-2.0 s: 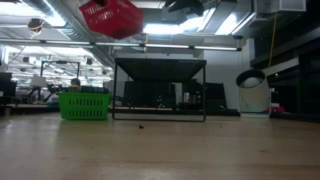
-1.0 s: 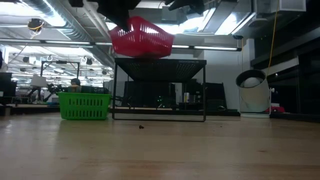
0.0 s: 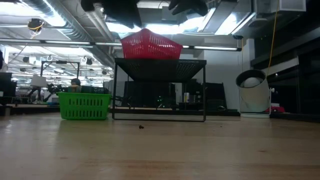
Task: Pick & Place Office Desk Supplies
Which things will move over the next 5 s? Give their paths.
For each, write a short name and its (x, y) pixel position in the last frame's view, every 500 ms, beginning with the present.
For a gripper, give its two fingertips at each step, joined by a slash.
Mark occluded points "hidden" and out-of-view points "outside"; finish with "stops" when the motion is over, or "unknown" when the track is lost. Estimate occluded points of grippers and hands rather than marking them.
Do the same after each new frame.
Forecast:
red plastic basket: (151, 46) (151, 46) (151, 46) (153, 47) (154, 46) (157, 41) (157, 43) (156, 47) (156, 50) (156, 52) (156, 53)
robot's left gripper: (141, 29)/(135, 32) outside outside outside outside outside outside outside outside outside outside
robot's right gripper: (169, 11)/(172, 15) (175, 46)/(181, 50) (168, 52)/(173, 56) (170, 57)/(172, 58) (171, 50)/(171, 50) (176, 40)/(177, 40) (178, 45)/(179, 45) (174, 50)/(174, 50) (174, 51)/(174, 51) (180, 54)/(181, 54) (178, 54)/(179, 54)

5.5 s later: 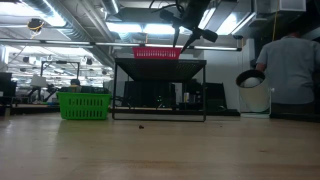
green plastic basket with supplies: (85, 106) (85, 106) (85, 106) (85, 106) (82, 88) (79, 59) (75, 30) (93, 38) (125, 71) (149, 99) (143, 105)
robot's left gripper: outside outside (52, 47)/(39, 50) (55, 74)/(40, 80) (72, 100)/(58, 105) (59, 108)/(57, 109) (20, 23)/(16, 23) outside (44, 79)/(39, 80) (109, 106)/(99, 110) (114, 16)/(79, 19)
robot's right gripper: (173, 51)/(180, 54) (173, 33)/(182, 38) (172, 5)/(181, 14) outside/(180, 8) outside/(178, 5) outside/(178, 5) outside outside outside/(185, 5) (179, 15)/(194, 30) (179, 10)/(194, 26)

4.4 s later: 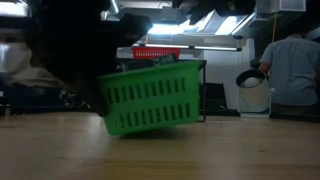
green plastic basket with supplies: (150, 98) (144, 104) (140, 107) (139, 107) (147, 100) (169, 83) (163, 49) (103, 11) (76, 13) (72, 15) (61, 28)
robot's left gripper: (108, 116)/(102, 119) (125, 20)/(91, 23) (80, 3)/(50, 3) (57, 25)/(25, 28) (50, 31)/(16, 33) (55, 25)/(24, 29) (60, 2)/(33, 1) outside/(15, 6) outside (50, 27)/(33, 34) (23, 38)/(23, 39)
robot's right gripper: (175, 8)/(190, 26) (178, 10)/(193, 26) (196, 45)/(215, 56) (192, 83)/(211, 88) (180, 101)/(198, 104) (188, 87)/(190, 87) (176, 30)/(176, 31) (136, 6)/(137, 6) (113, 7)/(114, 8) (110, 5)/(111, 5) outside

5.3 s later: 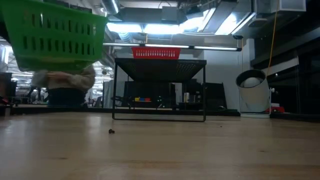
green plastic basket with supplies: (54, 36) (105, 25) (138, 20) (142, 24) (145, 29) (148, 36) (150, 44) (152, 45) stops
robot's left gripper: (13, 40)/(13, 40) outside (134, 22)/(134, 22) (148, 28)/(148, 28) (142, 30)/(142, 30) (146, 46)/(146, 46) (149, 44)/(149, 44) (153, 44)/(152, 44) (154, 28)/(153, 27) outside outside

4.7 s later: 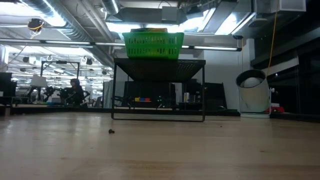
small black screw: (111, 132) (113, 130) (121, 130) (125, 130) (123, 130) (116, 130) stops
robot's left gripper: outside outside outside (7, 11)/outside (12, 28)/outside (26, 50)/(1, 45) (25, 49)/outside (21, 50)/outside stops

